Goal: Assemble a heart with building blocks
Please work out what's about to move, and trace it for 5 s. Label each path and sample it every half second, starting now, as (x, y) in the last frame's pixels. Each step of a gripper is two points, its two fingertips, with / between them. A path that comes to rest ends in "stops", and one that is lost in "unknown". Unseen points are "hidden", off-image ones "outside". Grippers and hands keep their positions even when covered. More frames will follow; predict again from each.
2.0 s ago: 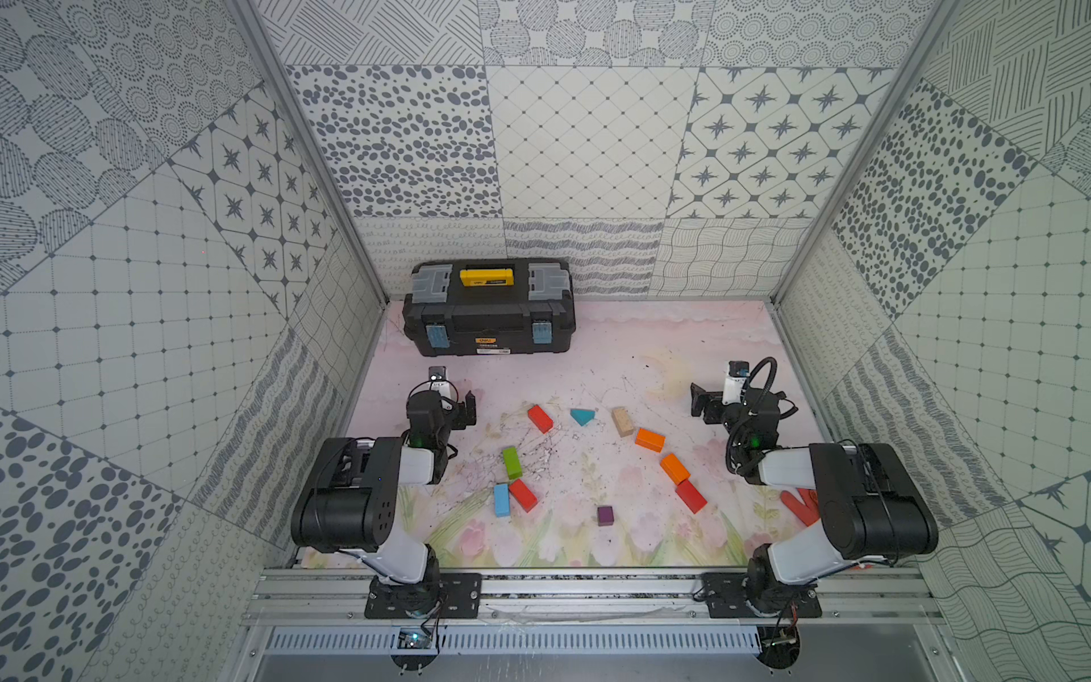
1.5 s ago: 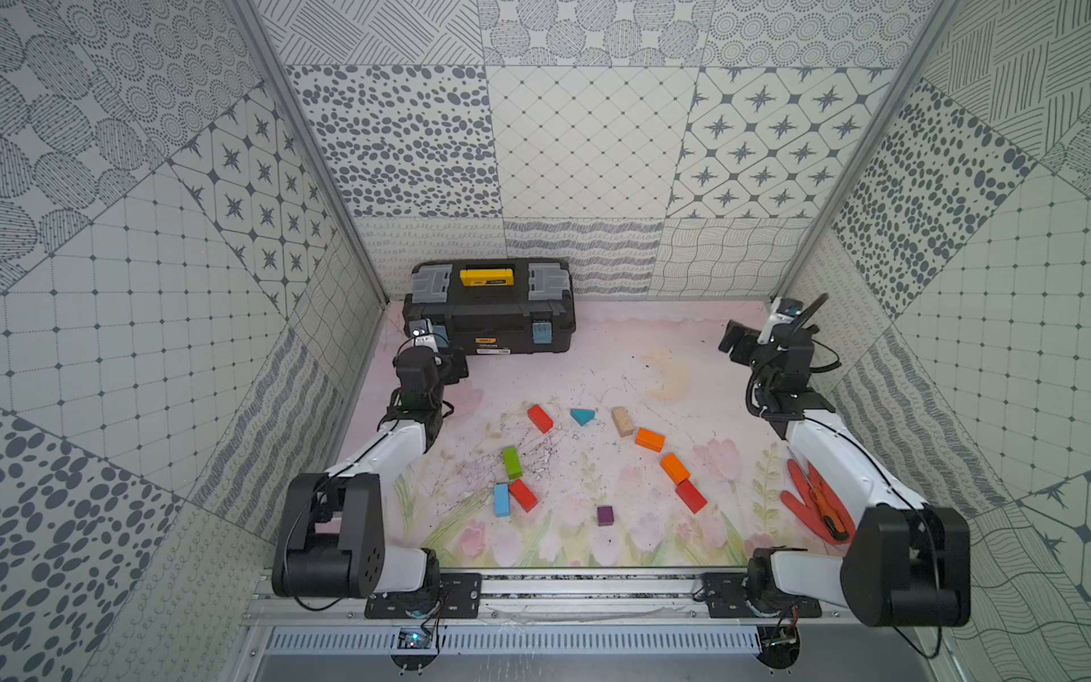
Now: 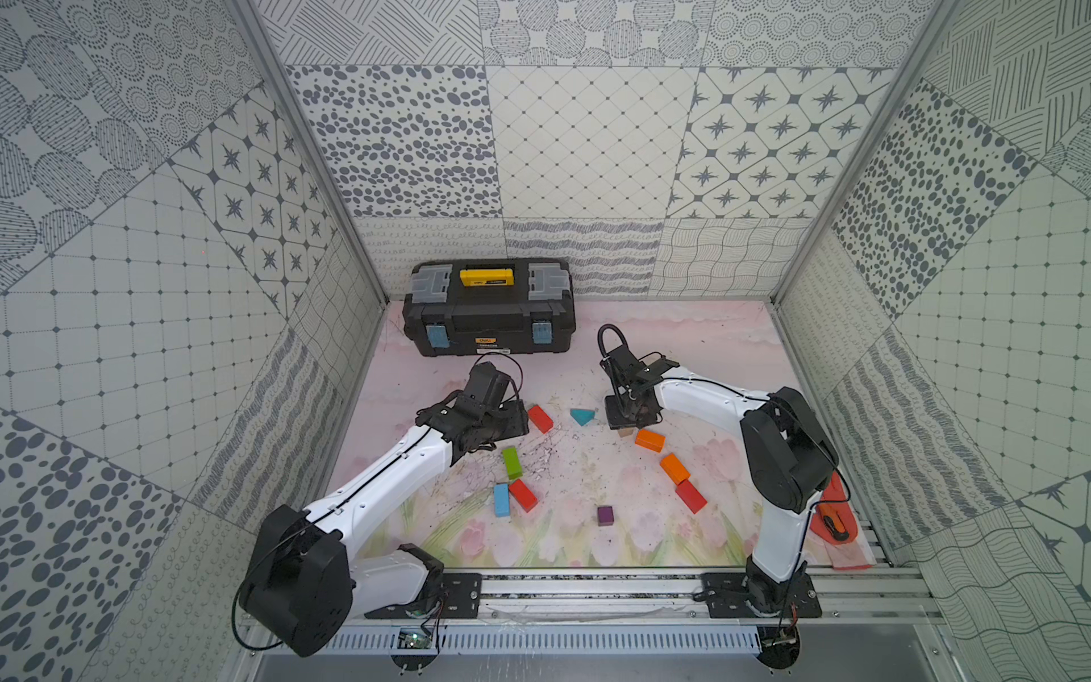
robot's left gripper: (499, 423)/(526, 417) (497, 433)/(521, 427) (497, 439)/(518, 431) (502, 442)/(521, 435) (505, 443)/(523, 437) (505, 444)/(523, 438) (508, 446)/(525, 440) (512, 447)/(527, 441) (520, 433)/(540, 421) (534, 420)/(552, 408) (542, 422)/(551, 416)

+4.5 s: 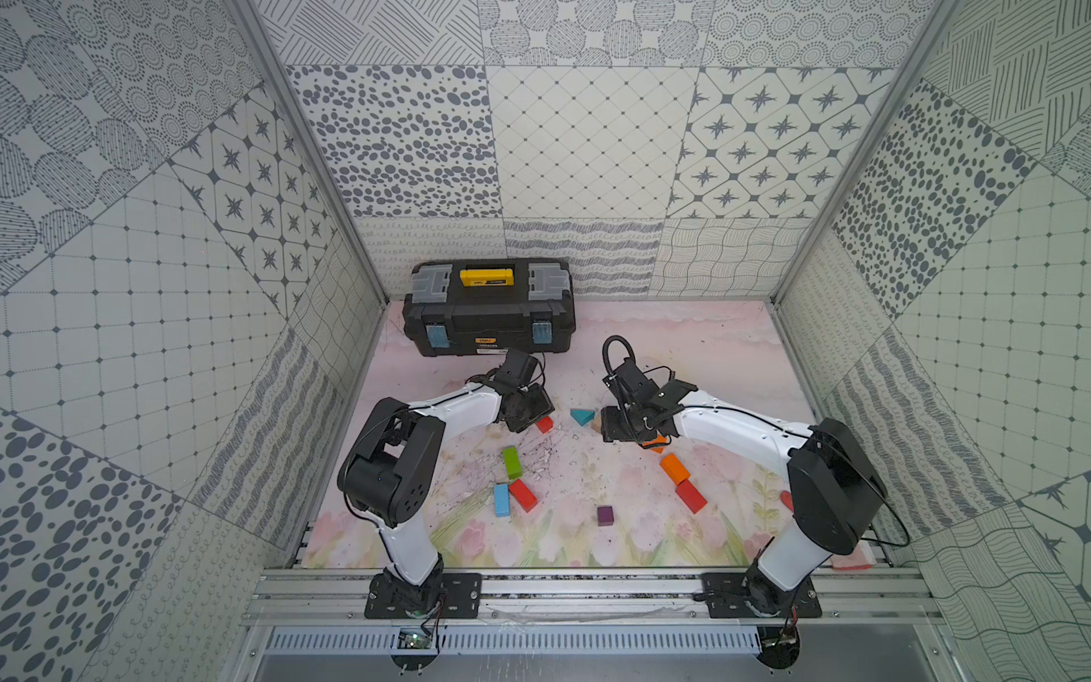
red rectangular block: (540, 419) (544, 419) (551, 419) (552, 418) (553, 418) (558, 417) (563, 415) stops
robot's left gripper: (534, 420)/(552, 408) (542, 422)/(551, 416) (547, 427)/(561, 416) (535, 439)/(542, 435) (541, 427)/(544, 425) (549, 423)/(553, 421) (556, 426)/(561, 424) (552, 434)/(563, 428) stops

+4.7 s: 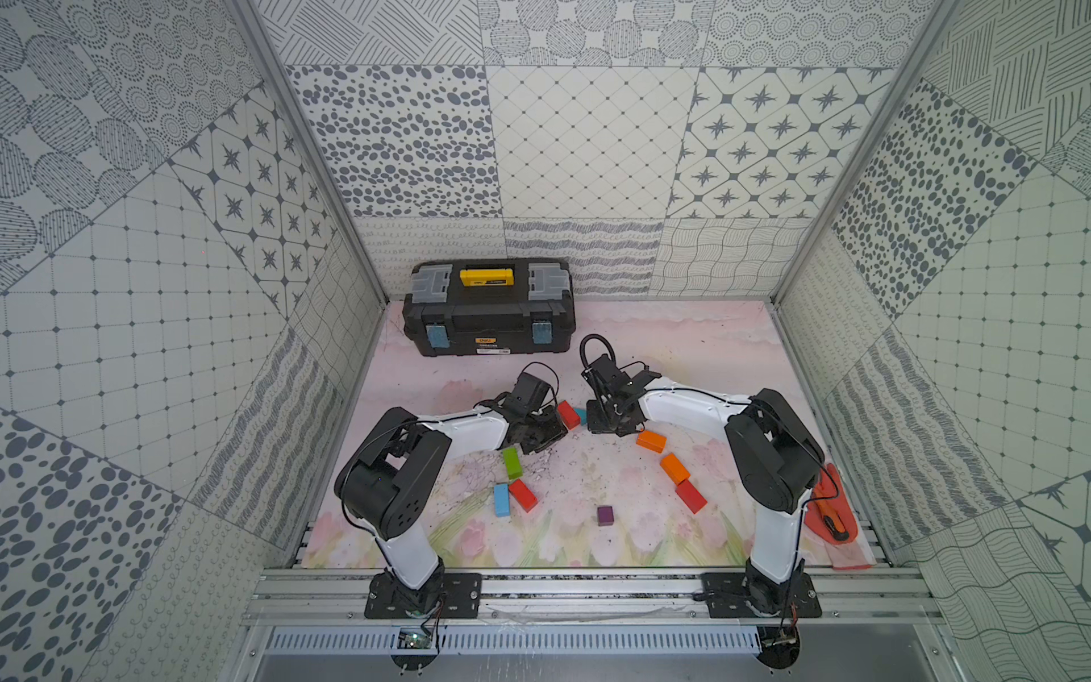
orange rectangular block: (651, 442) (651, 442) (651, 442) (651, 442) (651, 442) (651, 442) (651, 442) (650, 443) (642, 444) (629, 433) hidden
robot's left gripper: (556, 440)/(567, 433) (559, 440)/(574, 431) (564, 437)/(579, 429) (564, 435)/(577, 428) (560, 432)/(573, 424) (553, 441)/(569, 434) (530, 438)/(550, 431) (509, 451)/(530, 445) (502, 456)/(520, 451) (498, 463)/(514, 458) (499, 465)/(514, 460)
robot's right gripper: (593, 425)/(605, 425) (593, 422)/(605, 422) (593, 421)/(606, 422) (593, 423)/(606, 423) (594, 425)/(606, 425) (595, 423)/(608, 424) (593, 413)/(627, 413) (620, 434)/(652, 432) (636, 448)/(649, 447) (615, 431)/(637, 427) (625, 440)/(645, 436)

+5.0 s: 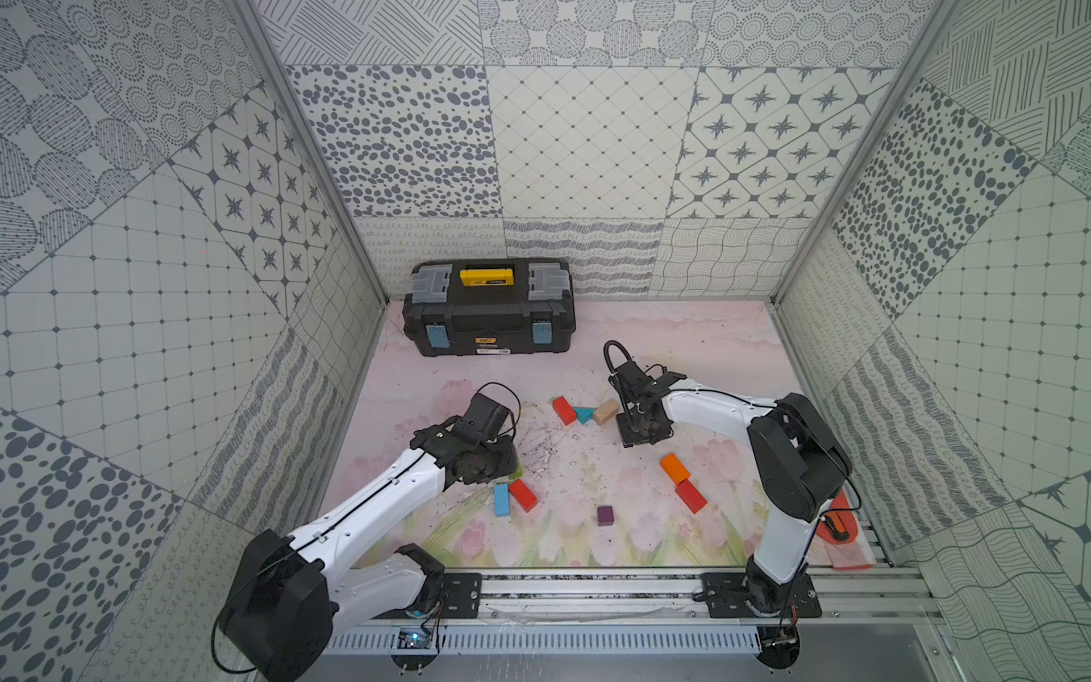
robot's right gripper: (625, 440)/(645, 436) (630, 437)/(651, 433) (628, 437)/(645, 437) (628, 431)/(646, 431) (638, 402)/(657, 404) (627, 411)/(644, 412) (627, 420)/(653, 420) (619, 442)/(645, 439) (618, 436)/(640, 435) stops

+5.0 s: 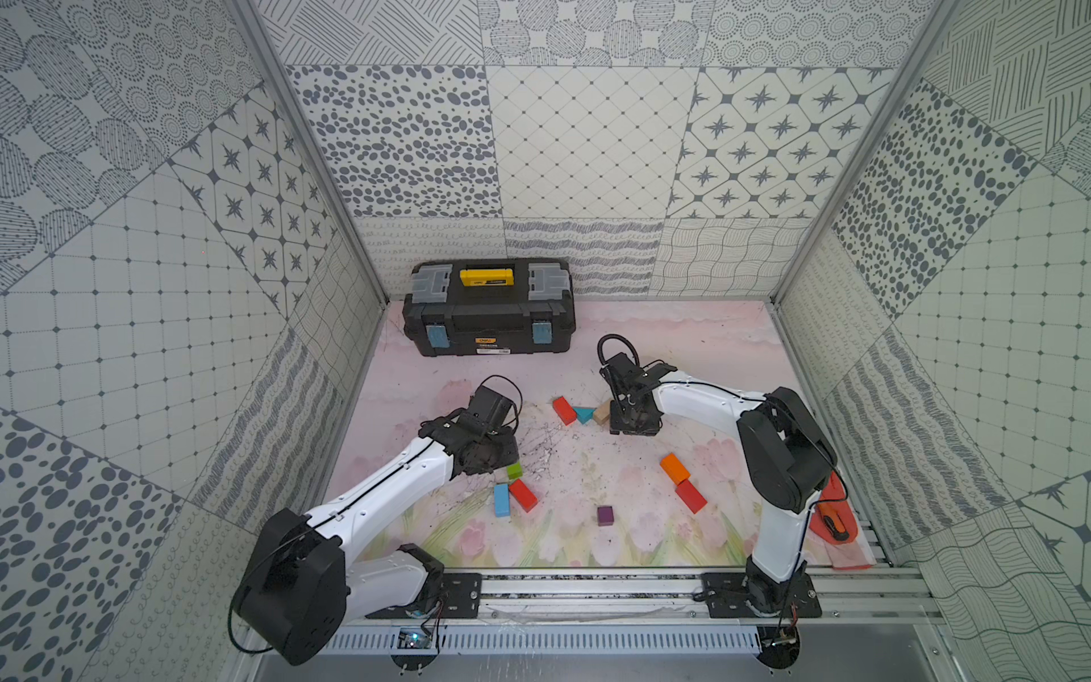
green rectangular block: (511, 462) (511, 462) (511, 462) (511, 462) (511, 462) (512, 462) (514, 459) (525, 449) (532, 440) hidden hidden
robot's left gripper: (498, 456)/(512, 451) (497, 456)/(512, 451) (497, 456)/(512, 451) (497, 458)/(513, 453) (496, 461)/(514, 455) (501, 456)/(522, 451) (512, 449)/(523, 448) (523, 443)/(540, 445) (529, 440)/(537, 442) (523, 442)/(539, 446) (524, 463)/(540, 463)
robot's right gripper: (617, 428)/(638, 430) (618, 424)/(639, 426) (622, 417)/(645, 418) (631, 404)/(650, 406) (625, 407)/(644, 409) (639, 396)/(661, 398) (647, 409)/(668, 411) (646, 421)/(668, 423) stops

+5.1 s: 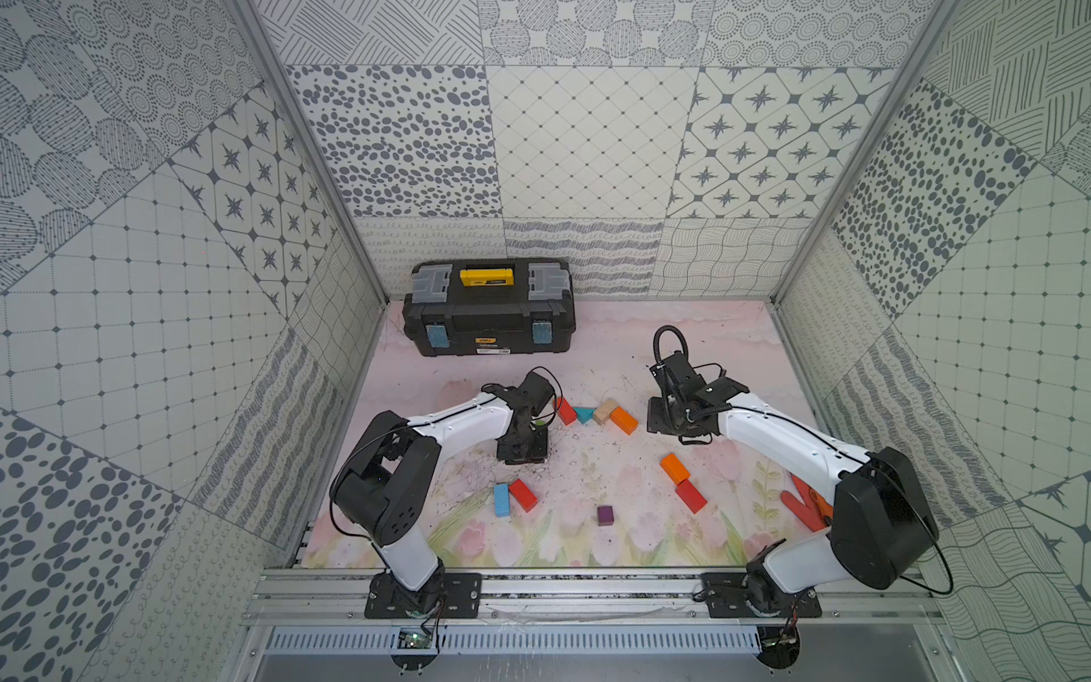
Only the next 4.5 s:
robot's left gripper: (525, 461)/(540, 460) (515, 440)/(533, 437) (522, 414)/(544, 415) (526, 421)/(542, 425) (537, 431)/(546, 435) (535, 425)/(551, 434) (513, 447)/(532, 448) (525, 468)/(542, 459) (533, 454)/(549, 441) (536, 435)/(550, 422)

